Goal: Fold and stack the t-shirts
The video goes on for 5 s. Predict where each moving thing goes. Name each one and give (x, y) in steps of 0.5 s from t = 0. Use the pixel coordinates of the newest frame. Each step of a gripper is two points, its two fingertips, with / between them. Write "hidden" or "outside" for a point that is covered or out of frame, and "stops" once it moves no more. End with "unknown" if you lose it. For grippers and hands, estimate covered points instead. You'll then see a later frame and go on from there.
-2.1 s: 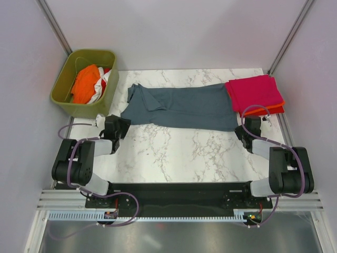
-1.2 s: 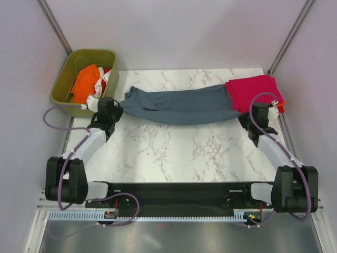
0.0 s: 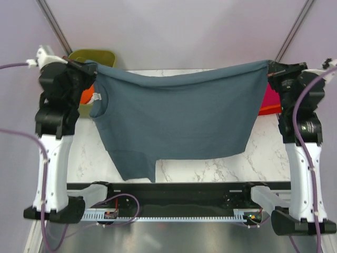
blue-grey t-shirt: (174, 116) (175, 68) (174, 63) (173, 92) (170, 106) (171, 116) stops
robot's left gripper: (95, 63)/(95, 63) (103, 22)/(103, 22) (116, 54)/(116, 54) (122, 93)/(122, 93) (118, 119)/(118, 119) (115, 153)/(121, 140) (115, 132)/(126, 122) (127, 125)/(140, 117) (124, 123)/(137, 116) (122, 122)/(135, 114) (119, 123)/(132, 114)
robot's right gripper: (270, 61)/(270, 61) (264, 34)/(264, 34) (241, 63)/(241, 63) (230, 106)/(230, 106) (232, 125)/(232, 125) (238, 139)/(243, 147) (236, 127)/(241, 131) (231, 128)/(236, 131) (232, 127)/(235, 129) (235, 126)/(235, 126) (236, 117)/(236, 117)

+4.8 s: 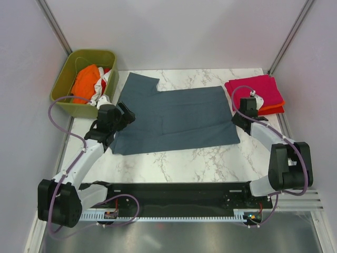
robot's left gripper: (120, 123)/(133, 114) (119, 125)/(131, 118) (124, 115)/(132, 111) (127, 114)/(133, 111) (128, 115)/(132, 113) (129, 113)/(129, 113) (126, 107)/(126, 107) (124, 105)/(124, 105) (124, 105)/(124, 105) (123, 99)/(123, 99) (124, 105)/(124, 105)
robot's right gripper: (236, 120)/(236, 120) (235, 116)/(235, 116) (234, 116)/(234, 116) (234, 116)/(234, 116) (234, 116)/(234, 116) (234, 116)/(234, 116) (234, 115)/(234, 115) (234, 114)/(234, 114) (235, 112)/(235, 112) (234, 113)/(234, 113) (217, 109)/(222, 111)

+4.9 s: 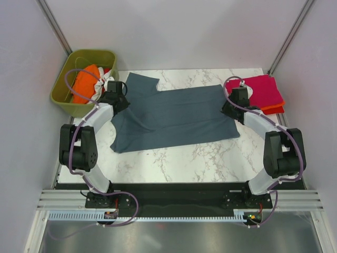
robot's left gripper: (125, 105)/(125, 105) (124, 111)/(124, 111) (123, 112)/(123, 112) (124, 113)/(124, 113) (123, 113)/(123, 113) (124, 113)/(124, 113) (125, 106)/(125, 106) (127, 103)/(128, 102) (125, 103)/(132, 99) (131, 115)/(131, 115) (137, 130)/(137, 130)
robot's right gripper: (222, 110)/(228, 112) (172, 108)/(176, 108) (154, 113)/(157, 113) (150, 115)/(153, 115) (150, 116)/(150, 116) (156, 113)/(156, 113) (159, 111)/(159, 111) (159, 111)/(160, 111) (162, 109)/(165, 109) (194, 111)/(194, 111) (220, 127)/(220, 127)

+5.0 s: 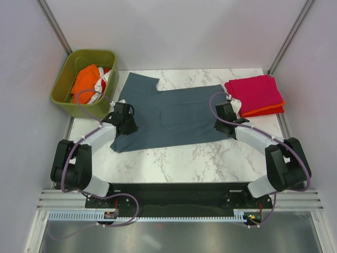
blue-grey t-shirt: (171, 114) (171, 114) (174, 124) stops
robot's left gripper: (137, 129)/(137, 129) (136, 135)/(136, 135) (134, 145)/(134, 145) (133, 124)/(134, 124) (138, 98)/(143, 95) (138, 85)/(143, 81) (134, 84)/(140, 80) (131, 89)/(139, 84) (129, 89)/(140, 82) (127, 90)/(138, 83) (128, 89)/(138, 84)
robot's right gripper: (219, 126)/(219, 126) (222, 132)/(222, 132) (226, 145)/(226, 145) (229, 126)/(232, 127) (222, 96)/(228, 98) (224, 96)/(231, 99) (225, 96)/(229, 98) (226, 97)/(226, 97) (225, 97)/(225, 97) (224, 99)/(224, 99) (224, 101)/(224, 101)

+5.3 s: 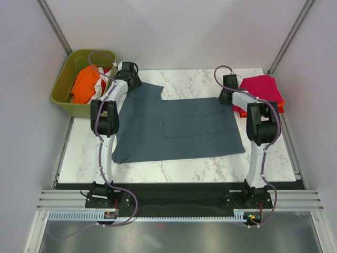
blue-grey t-shirt: (174, 126) (174, 126) (174, 126) (174, 126) (175, 127) (175, 130) (176, 133) (176, 135) (177, 137) stops
robot's left gripper: (129, 91)/(139, 86) (131, 93)/(141, 89) (136, 91)/(136, 91) (135, 90)/(135, 90) (133, 88)/(133, 88) (133, 93)/(133, 93) (126, 101)/(126, 101) (125, 107)/(125, 107) (123, 110)/(123, 110) (124, 121)/(124, 121) (124, 134)/(129, 132)
robot's right gripper: (223, 101)/(223, 101) (222, 101)/(222, 101) (222, 101)/(222, 101) (223, 97)/(223, 97) (228, 101)/(228, 101) (230, 105)/(230, 105) (232, 110)/(232, 110) (235, 113)/(235, 113) (236, 115)/(236, 115) (237, 121)/(237, 121) (236, 126)/(242, 130)

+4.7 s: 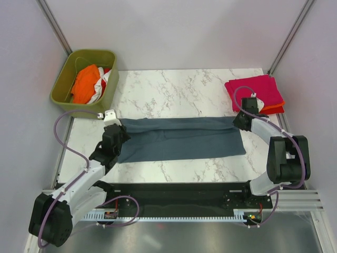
robot's left gripper: (124, 127)/(124, 127) (120, 134)/(133, 130) (122, 129)/(137, 122) (121, 130)/(136, 123) (124, 131)/(139, 124) (121, 131)/(133, 124) (124, 121)/(131, 116) (127, 124)/(129, 123) stops
robot's right gripper: (236, 125)/(236, 125) (239, 121)/(246, 126) (233, 124)/(236, 126) (235, 133)/(238, 134) (233, 128)/(240, 134) (211, 123)/(217, 126) (163, 116)/(168, 117) (149, 121)/(153, 121) (147, 123)/(147, 123) (154, 134)/(154, 134) (164, 151)/(170, 151)

